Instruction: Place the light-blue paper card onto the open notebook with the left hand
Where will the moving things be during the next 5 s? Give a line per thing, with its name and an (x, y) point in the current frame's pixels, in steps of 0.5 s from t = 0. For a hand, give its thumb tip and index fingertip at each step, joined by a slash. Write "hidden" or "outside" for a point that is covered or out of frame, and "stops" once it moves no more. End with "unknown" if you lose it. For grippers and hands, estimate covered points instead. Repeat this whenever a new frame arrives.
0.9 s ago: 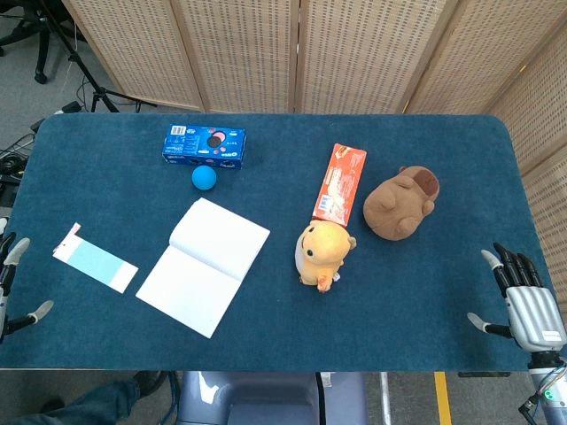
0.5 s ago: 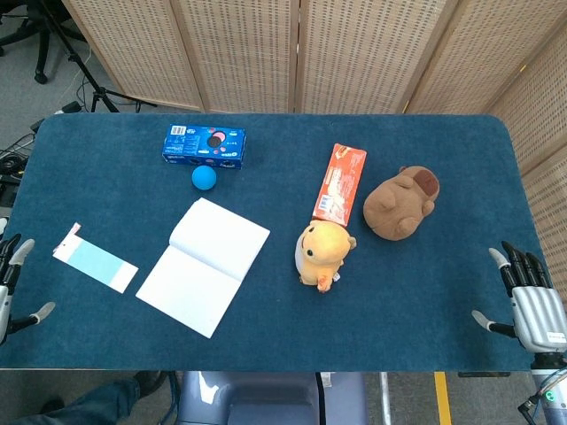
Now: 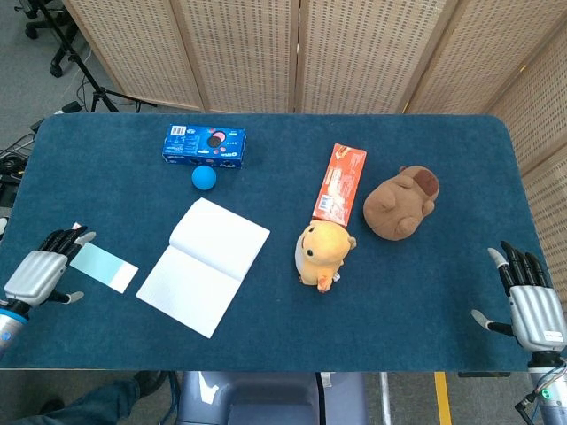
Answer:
light-blue paper card: (96, 263) (96, 263) (96, 263) (96, 263) (88, 267) (90, 264) (138, 265) (185, 274) (195, 275) (200, 273) (200, 273)
left robot hand: (82, 294)/(95, 234) (80, 279)/(106, 230) (89, 283)/(114, 239) (95, 286)/(116, 248) (87, 285)/(104, 255) (90, 283)/(106, 253) (140, 286)/(157, 254) (185, 292)/(202, 261) (194, 293)/(208, 263) (198, 291)/(215, 249) (189, 296)/(216, 256)
right robot hand: (472, 312)/(489, 249) (478, 306)/(497, 245) (477, 306)/(496, 245) (478, 306)/(497, 245) (478, 307)/(497, 246) (479, 307)/(500, 245) (480, 308)/(501, 245) (482, 308)/(504, 245) stops

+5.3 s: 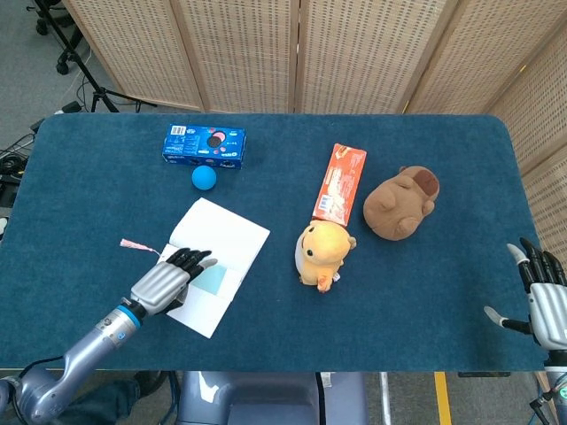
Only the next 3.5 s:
left robot hand: (183, 299)/(217, 260) (181, 306)/(214, 270) (183, 306)/(216, 273) (182, 308)/(214, 276) (180, 310)/(212, 279) (184, 309)/(217, 278) (186, 311)/(220, 279) (183, 310)/(218, 276)

